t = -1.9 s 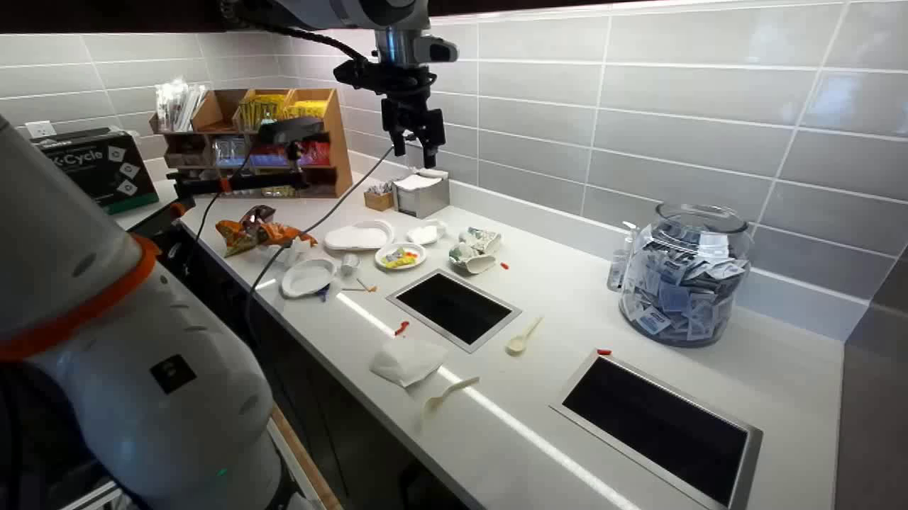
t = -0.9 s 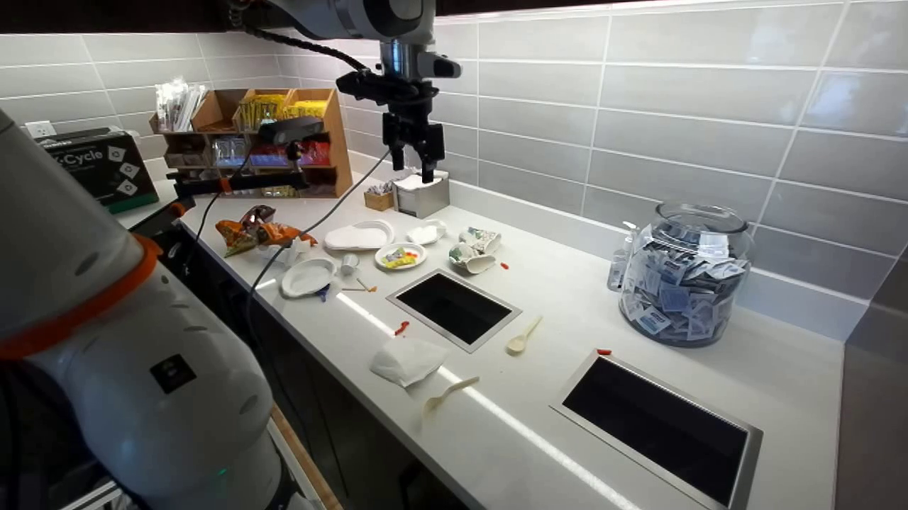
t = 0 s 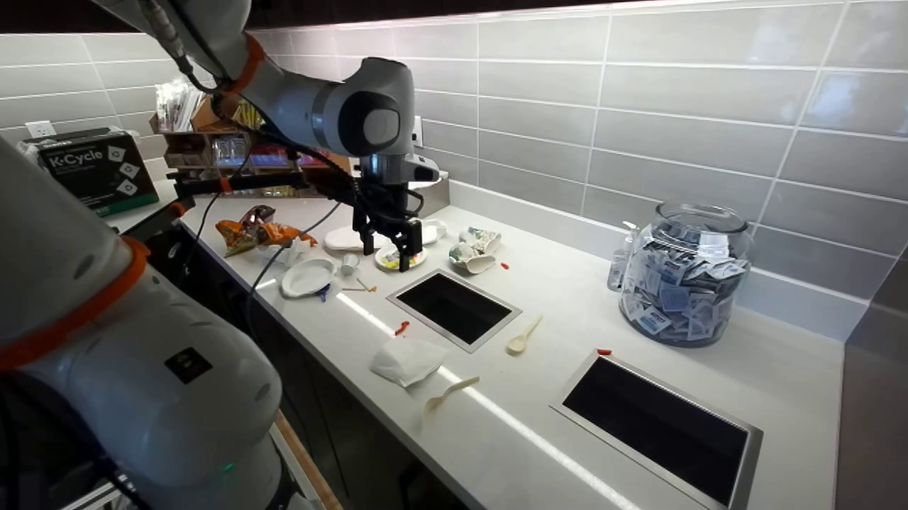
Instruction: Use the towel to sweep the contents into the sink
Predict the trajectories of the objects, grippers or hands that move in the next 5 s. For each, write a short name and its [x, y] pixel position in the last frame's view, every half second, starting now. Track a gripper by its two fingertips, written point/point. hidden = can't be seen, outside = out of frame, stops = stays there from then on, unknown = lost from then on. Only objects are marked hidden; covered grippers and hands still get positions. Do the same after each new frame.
white paper towel: [407, 361] [407, 361] [407, 361] [407, 361] [407, 361] [411, 364] [414, 366] [422, 369] [424, 367] [407, 352] [387, 344]
gripper: [403, 270]/[371, 255] [405, 266]/[372, 251] [399, 317]/[368, 301] [391, 346]/[359, 329] [399, 359]/[367, 343] [409, 365]/[377, 349] [407, 368]/[383, 355] [397, 367]/[391, 364] [396, 359]/[395, 359] [381, 342]/[381, 342] [363, 331]/[362, 331]

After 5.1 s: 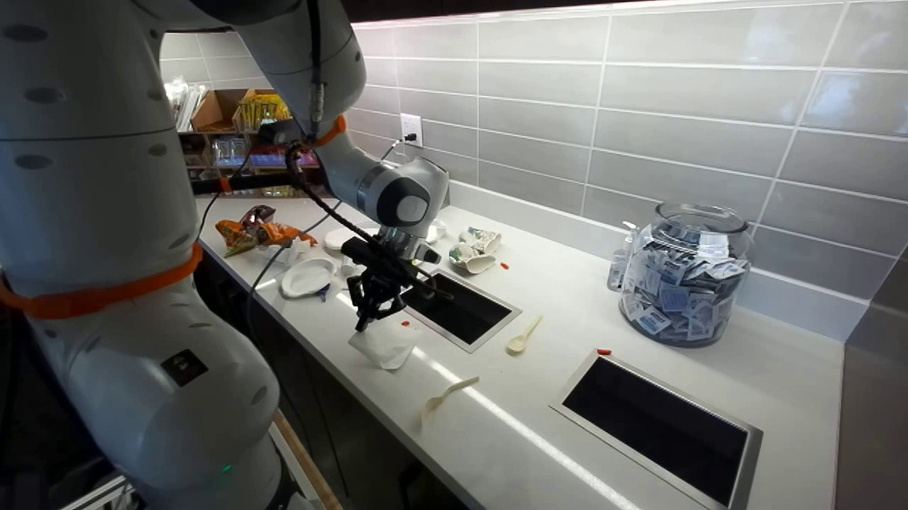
white paper towel: [384, 343] [393, 339] [402, 336] [411, 331] [425, 323] [435, 315] [433, 310] [431, 304] [425, 311] [416, 329] [407, 347]
gripper: [361, 330]/[360, 330] [355, 334]/[355, 334] [365, 335]/[364, 334] [384, 338]/[384, 338] [397, 330]/[397, 330] [413, 320]/[413, 320] [422, 302]/[422, 302] [423, 290]/[422, 290] [406, 292]/[405, 292] [391, 305]/[391, 305] [392, 327]/[392, 327]

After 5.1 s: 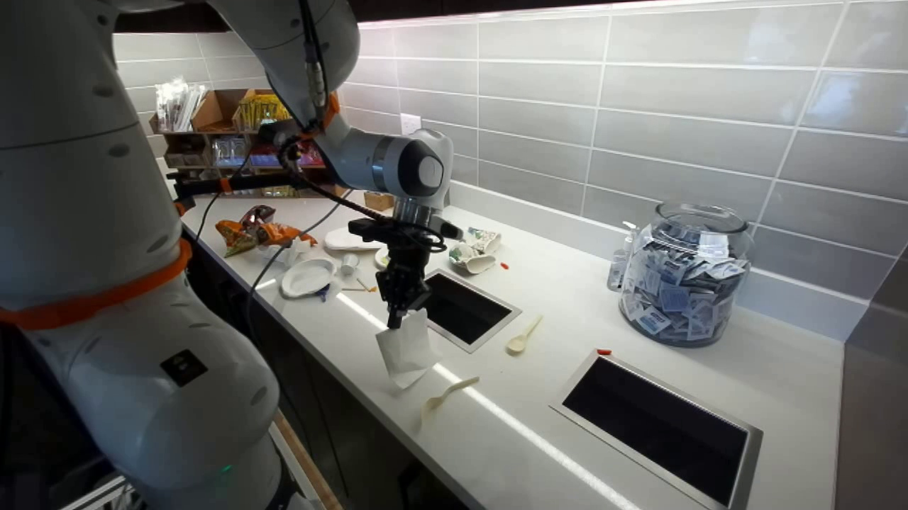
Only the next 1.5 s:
white paper towel: [406, 350] [422, 373] stops
gripper: [394, 328]/[393, 328] [401, 334]/[390, 329] [419, 325]/[392, 311] [426, 303]/[397, 288]

